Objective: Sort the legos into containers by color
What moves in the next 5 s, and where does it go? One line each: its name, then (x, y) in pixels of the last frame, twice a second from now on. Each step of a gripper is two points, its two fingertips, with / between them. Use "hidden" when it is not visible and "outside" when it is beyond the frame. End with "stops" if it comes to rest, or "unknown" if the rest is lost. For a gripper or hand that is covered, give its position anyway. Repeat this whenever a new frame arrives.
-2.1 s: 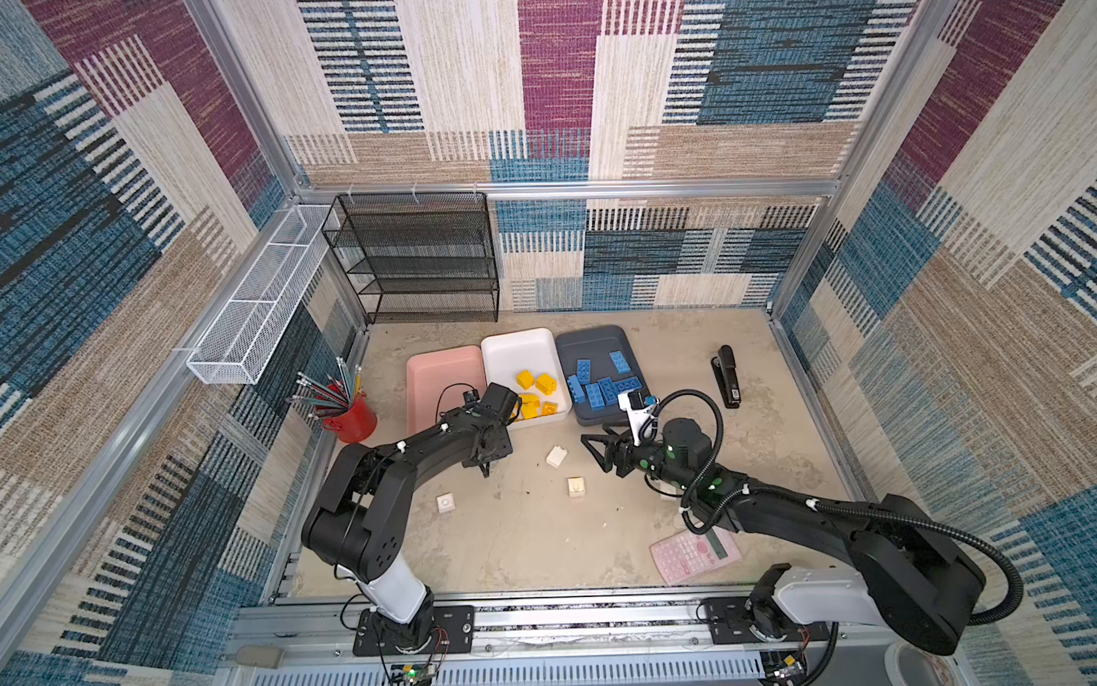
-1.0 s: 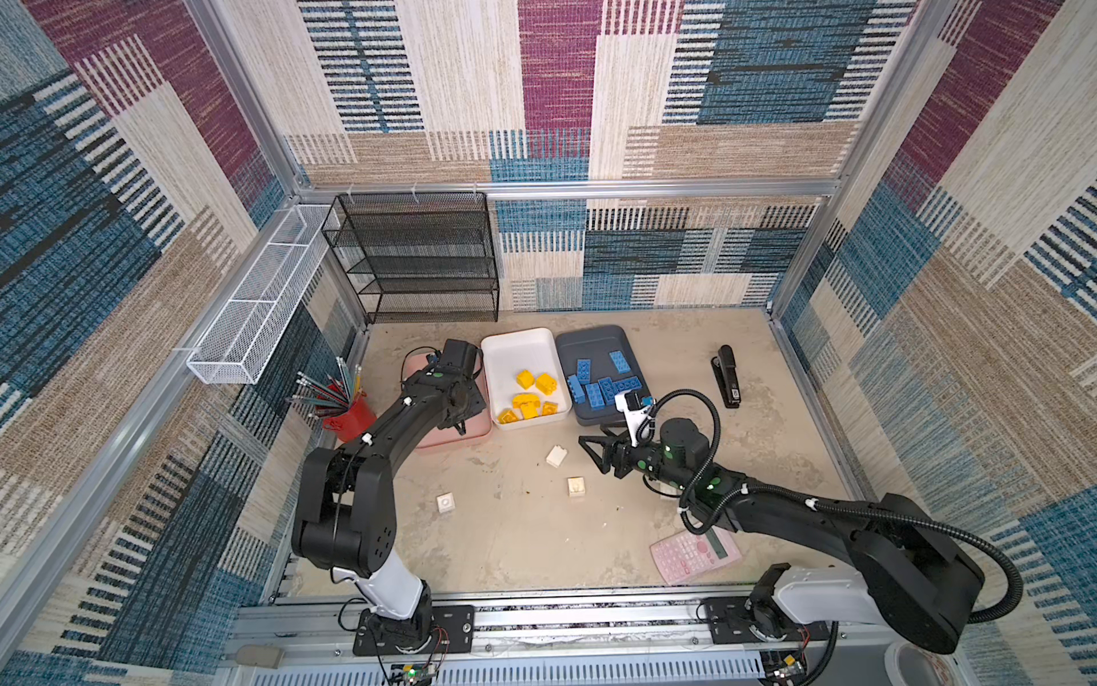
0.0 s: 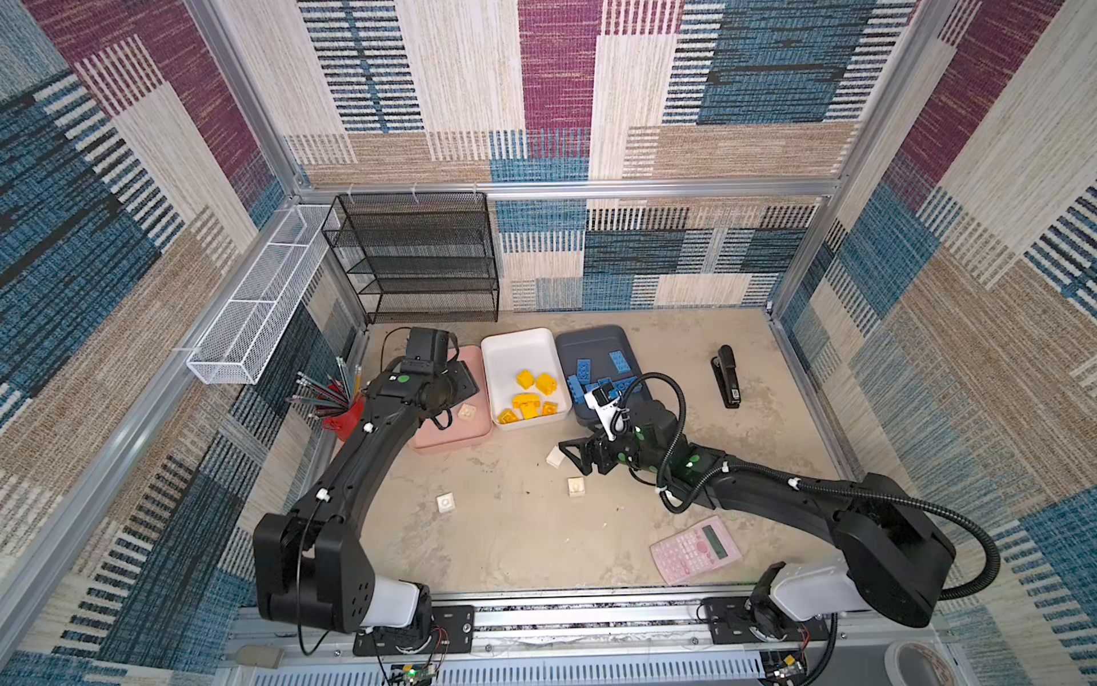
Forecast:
white lego brick: (555, 456) (555, 456) (555, 456) (555, 456) (555, 456) hidden hidden hidden hidden hidden (468, 432)
left gripper: (470, 376)/(475, 394) (476, 400)/(474, 428) (482, 425)/(473, 461) (487, 429)/(475, 466) (487, 429)/(475, 466) (488, 429)/(477, 466) (487, 430)/(477, 466) (470, 430)/(466, 468) (434, 430)/(443, 470) stops
right gripper: (559, 446)/(584, 475) (560, 450)/(580, 476) (560, 454)/(576, 477) (557, 453)/(574, 475) (550, 463)/(569, 484) (548, 463)/(566, 482) (546, 461)/(562, 477) (531, 450)/(547, 463) (499, 431)/(514, 441) (474, 425)/(490, 434) (459, 424)/(482, 437)

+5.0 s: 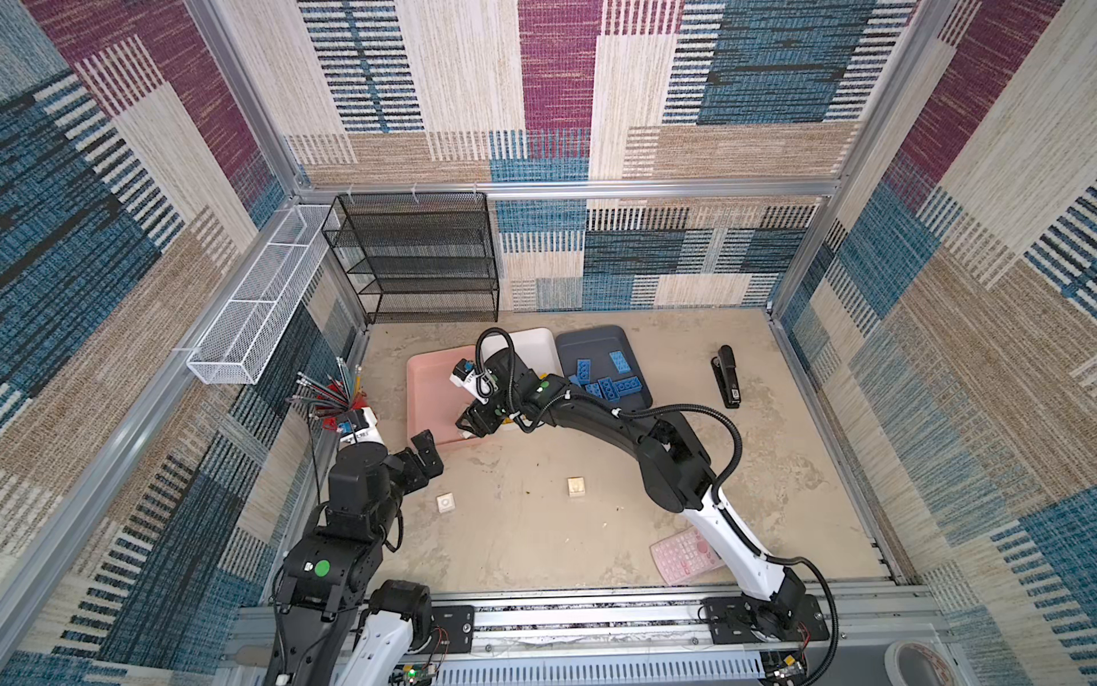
white lego brick: (446, 502) (446, 502) hidden hidden hidden hidden hidden hidden hidden (453, 415) (451, 420)
left gripper: (428, 430)/(442, 470) (446, 437)/(458, 473) (463, 468)/(475, 501) (464, 476)/(475, 504) (460, 488)/(467, 511) (454, 496)/(457, 509) (455, 481)/(457, 495) (461, 445)/(460, 459) (464, 419)/(460, 433) (462, 408)/(455, 421) (463, 386)/(449, 409)
right gripper: (456, 424)/(478, 436) (506, 436)/(536, 458) (564, 461)/(594, 496) (574, 457)/(603, 496) (576, 455)/(605, 496) (578, 454)/(605, 496) (577, 454)/(605, 496) (579, 451)/(606, 493) (581, 446)/(605, 489) (581, 444)/(603, 485) (578, 442)/(597, 481)

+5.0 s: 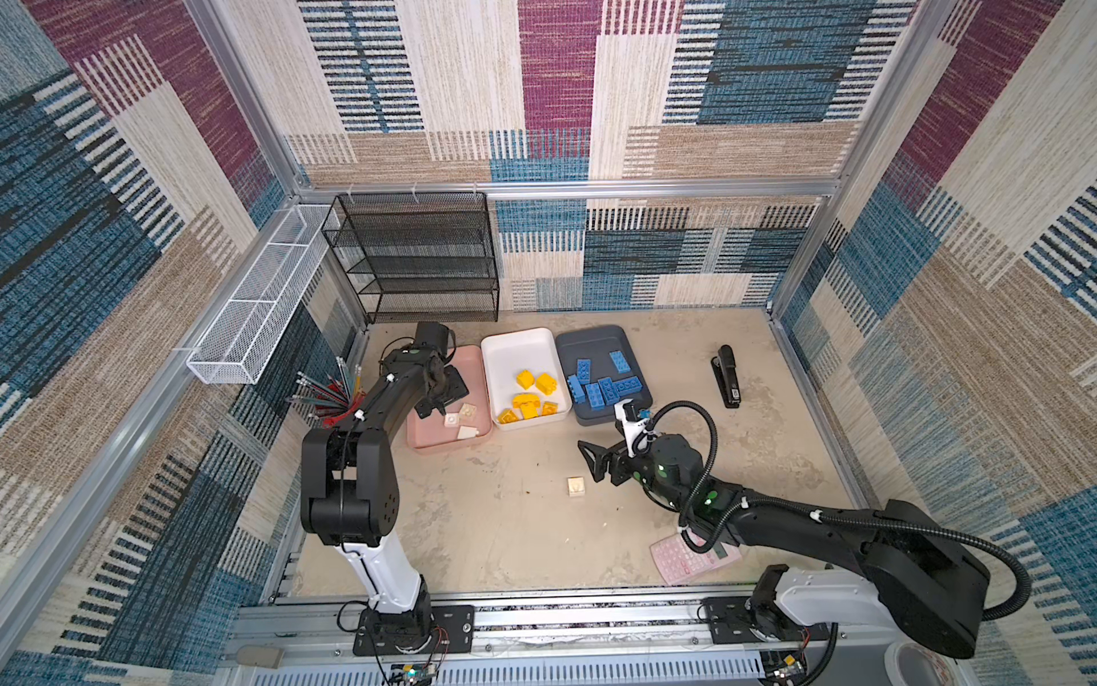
left gripper: (463, 384)/(449, 408) (447, 376)/(461, 406) (454, 415)/(458, 446) (469, 423)/(464, 456) (475, 425)/(468, 458) (475, 425)/(468, 458) (473, 425)/(467, 457) (467, 424)/(462, 454) (458, 424)/(455, 451) (448, 425)/(447, 449) (438, 425)/(440, 447)
right gripper: (578, 442)/(596, 480) (566, 437)/(583, 472) (579, 458)/(591, 487) (586, 469)/(594, 499) (572, 471)/(580, 502) (556, 474)/(565, 503) (558, 483)/(566, 506) (551, 480)/(558, 499) (531, 462)/(540, 478) (502, 434)/(514, 449) (473, 406)/(488, 420)

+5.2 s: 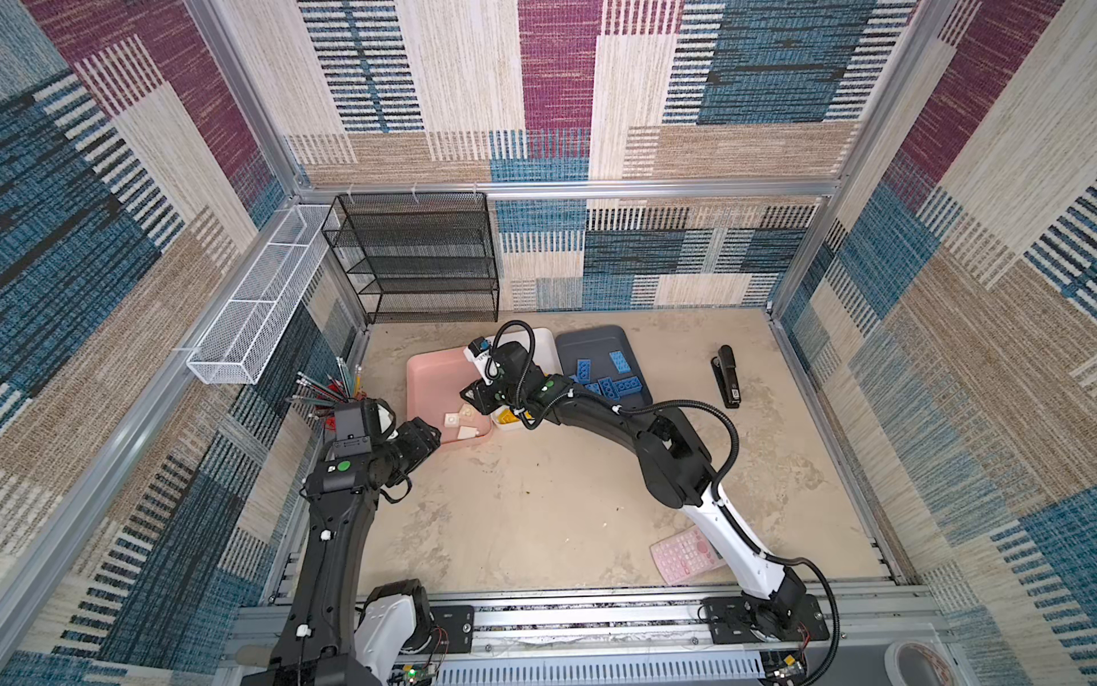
left gripper: (434, 425)/(437, 446) (467, 427)/(465, 451) (531, 441)/(529, 472) (624, 452)/(618, 486) (667, 459)/(660, 488) (672, 470)/(669, 489) (650, 464)/(646, 481) (620, 455)/(616, 470) (538, 422)/(533, 436) (479, 401)/(473, 415) (460, 381)/(446, 406)
right gripper: (461, 394)/(478, 408) (470, 390)/(487, 404) (535, 360)/(552, 379) (621, 331)/(632, 360) (664, 331)/(668, 366) (686, 343)/(684, 377) (677, 349)/(679, 384) (664, 359)/(671, 394) (621, 403)/(639, 433) (589, 432)/(615, 459) (587, 432)/(613, 462)

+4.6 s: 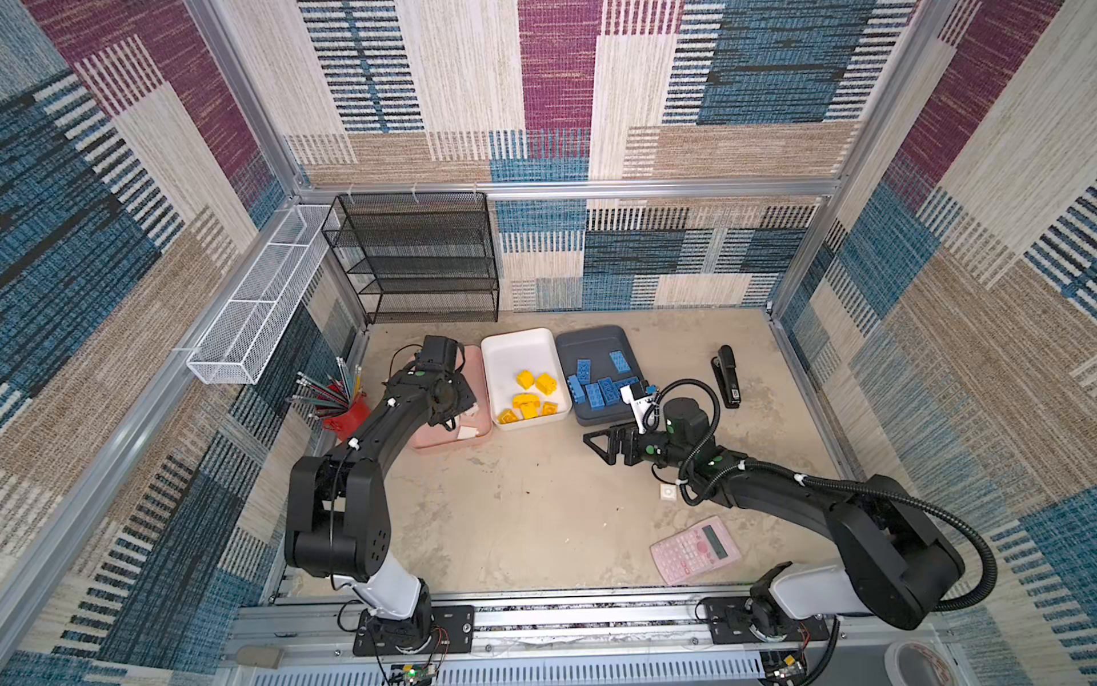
left gripper: (468, 398)/(463, 412) (458, 377)/(442, 405) (455, 383)/(460, 410) (464, 416)/(460, 444) (469, 435)/(462, 467) (467, 439)/(461, 472) (458, 438)/(456, 472) (439, 437)/(444, 473) (419, 437)/(431, 474) stops
right gripper: (583, 437)/(610, 463) (588, 430)/(614, 461) (624, 440)/(637, 467) (655, 465)/(657, 489) (651, 476)/(654, 499) (652, 484)/(656, 502) (646, 478)/(651, 496) (600, 450)/(609, 466) (544, 418)/(558, 432) (495, 394)/(512, 407) (490, 387)/(507, 402)

